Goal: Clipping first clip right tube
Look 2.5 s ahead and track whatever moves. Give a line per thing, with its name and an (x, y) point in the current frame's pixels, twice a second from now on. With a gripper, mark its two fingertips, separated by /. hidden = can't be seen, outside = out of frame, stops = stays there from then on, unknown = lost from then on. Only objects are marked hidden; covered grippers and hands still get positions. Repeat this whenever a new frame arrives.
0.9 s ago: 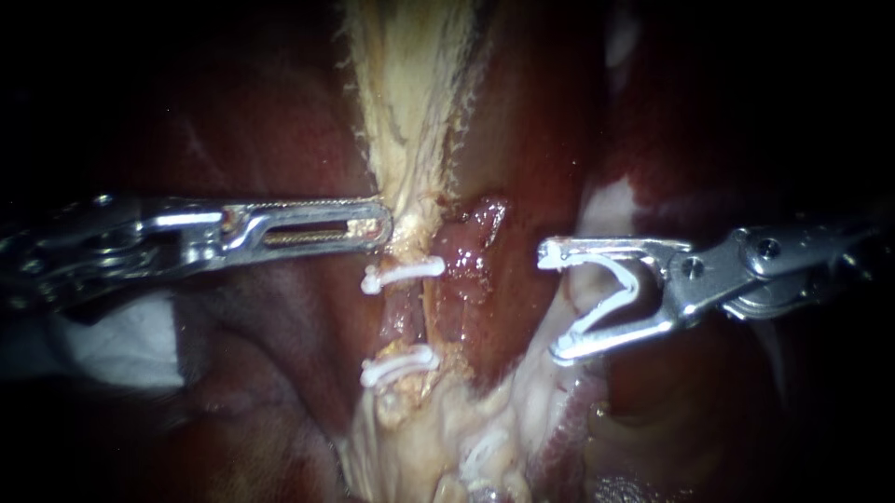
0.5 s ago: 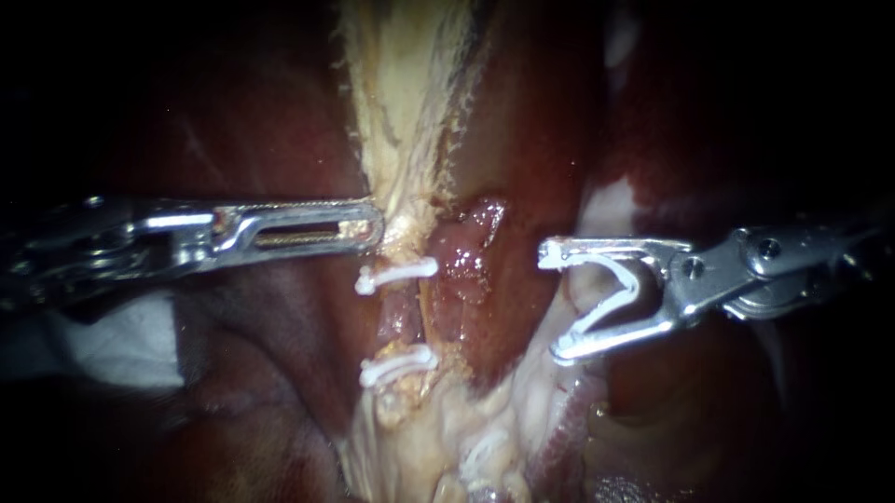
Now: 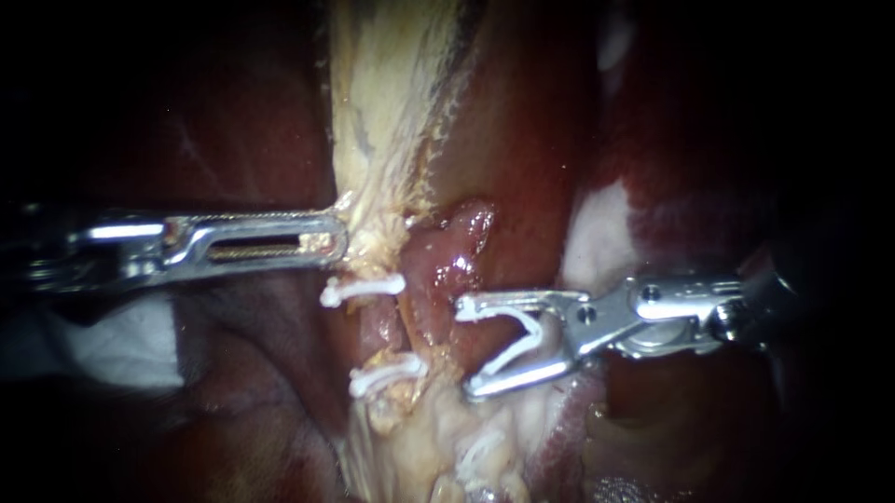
white surgical clip: (505, 340) (443, 331) (427, 329) (410, 353) (398, 368) (390, 368)
right gripper: (457, 306)/(467, 394) (401, 300)/(411, 380) (387, 295)/(392, 376) (368, 325)/(380, 402) (355, 353)/(369, 412) (349, 364)/(355, 398)

